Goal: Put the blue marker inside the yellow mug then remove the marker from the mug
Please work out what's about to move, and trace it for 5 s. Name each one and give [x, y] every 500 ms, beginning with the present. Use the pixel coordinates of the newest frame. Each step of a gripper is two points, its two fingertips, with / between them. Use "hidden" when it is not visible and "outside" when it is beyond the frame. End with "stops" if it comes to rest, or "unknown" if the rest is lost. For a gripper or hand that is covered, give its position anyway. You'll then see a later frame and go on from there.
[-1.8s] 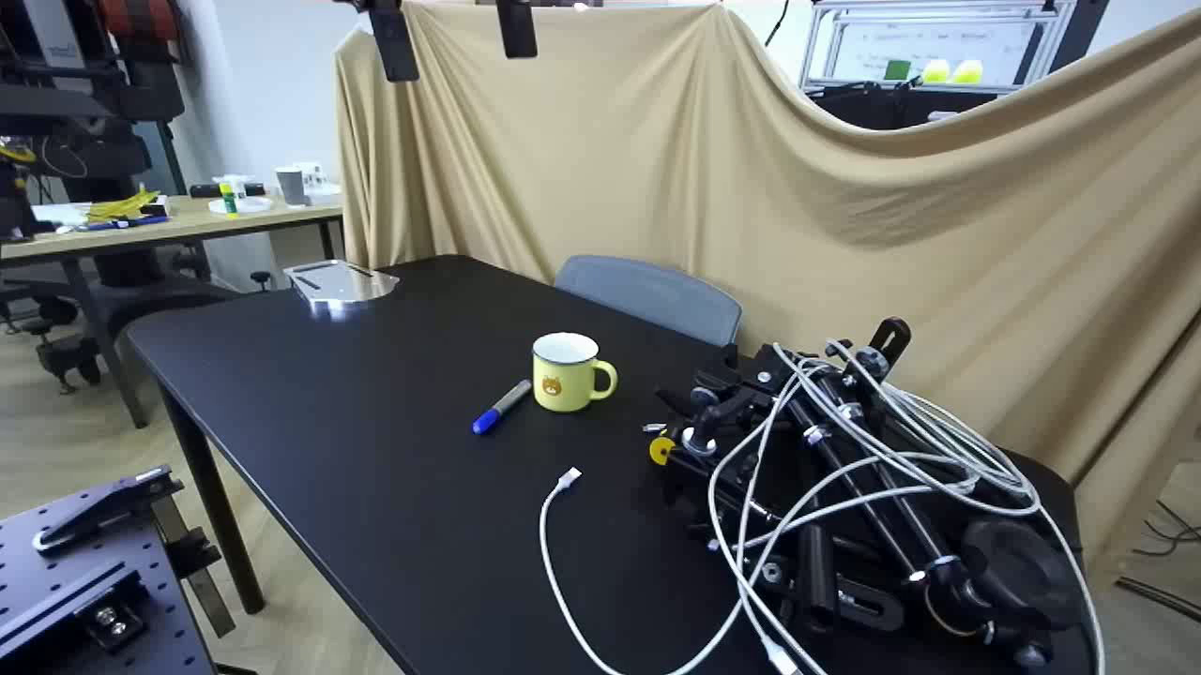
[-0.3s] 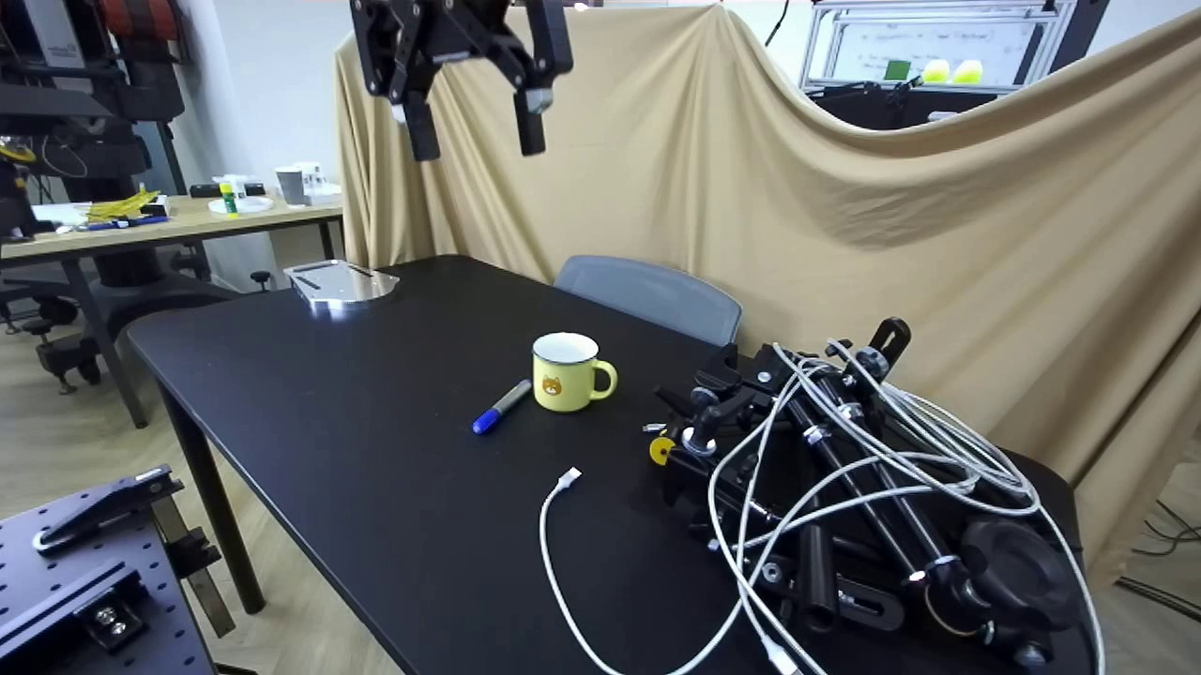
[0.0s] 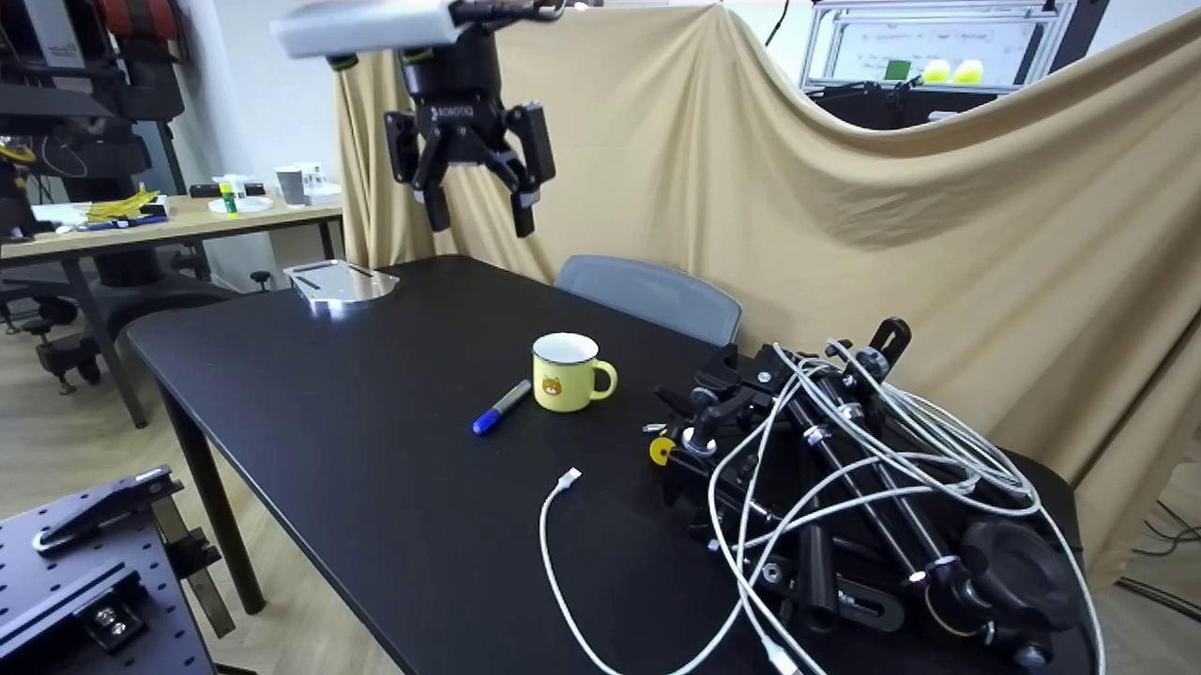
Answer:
blue marker: [501, 407] [501, 407] [501, 407] [501, 407] [501, 407] [501, 407] [501, 407] [501, 407] [496, 401] [473, 373] [488, 336]
gripper: [525, 230]/[447, 226] [482, 307]/[430, 288] [481, 314]/[428, 296] [512, 363]/[457, 349] [525, 394]/[473, 378] [512, 400]/[464, 381] [513, 411]/[472, 394] [513, 416]/[496, 408] [512, 410]/[501, 406] [478, 385]/[465, 382] [493, 335]/[478, 332]

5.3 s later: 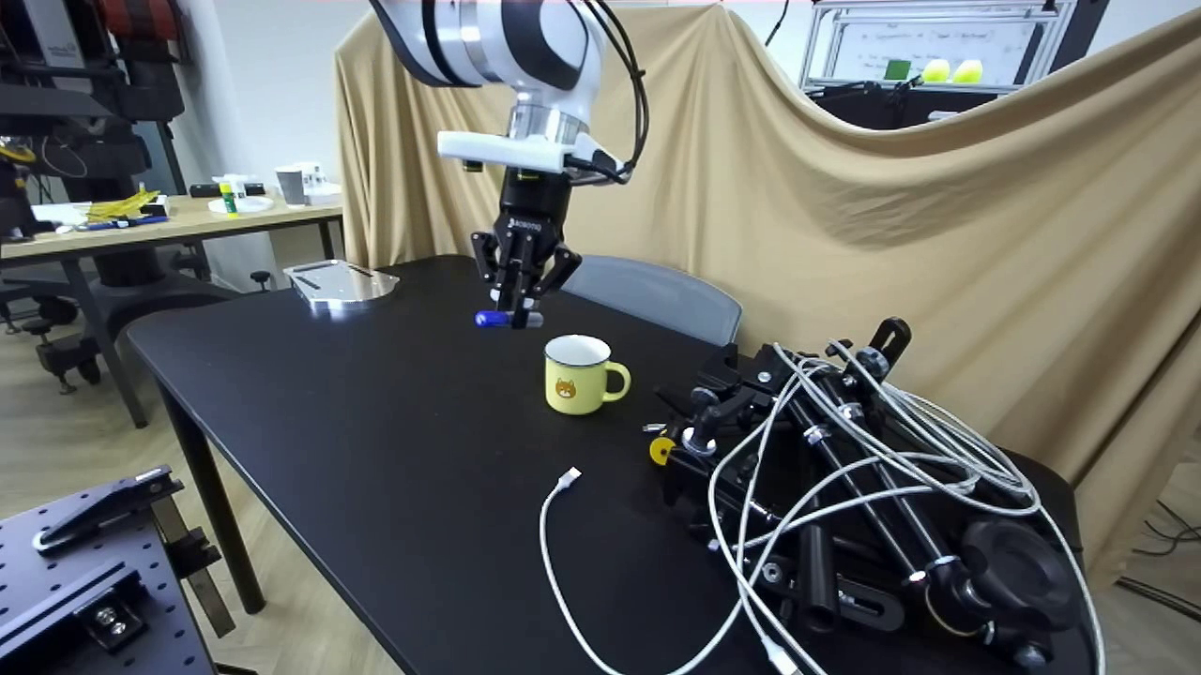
blue marker: [509, 319] [538, 337] [558, 350] [573, 362] [577, 371] stops
gripper: [519, 329]/[505, 325] [545, 347]/[532, 343] [565, 362]/[552, 357] [581, 366]/[559, 359] [605, 356]/[555, 341] [612, 321]/[558, 314] [594, 329]/[538, 321] [579, 353]/[520, 343] [587, 358]/[530, 347] [584, 368]/[551, 361] [582, 360]/[568, 357]

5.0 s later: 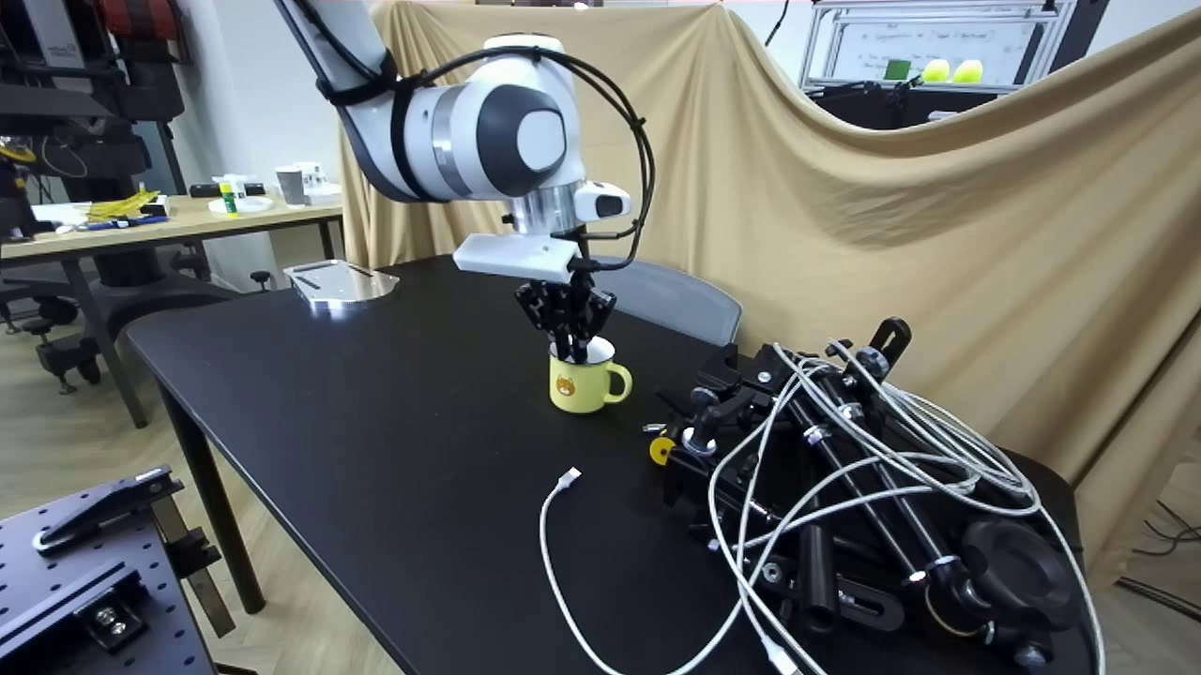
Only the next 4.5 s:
blue marker: [582, 369] [575, 348] [548, 317] [522, 312] [525, 320] [531, 330] [536, 340] [538, 348] [541, 356] [542, 362]
gripper: [582, 360]/[568, 357] [577, 345]/[564, 343] [545, 306]/[530, 306] [509, 294]/[494, 296] [492, 308]/[477, 310] [495, 332]/[481, 330] [541, 334]/[528, 330] [507, 377]/[495, 373] [473, 403]/[448, 396] [452, 424]/[398, 413]

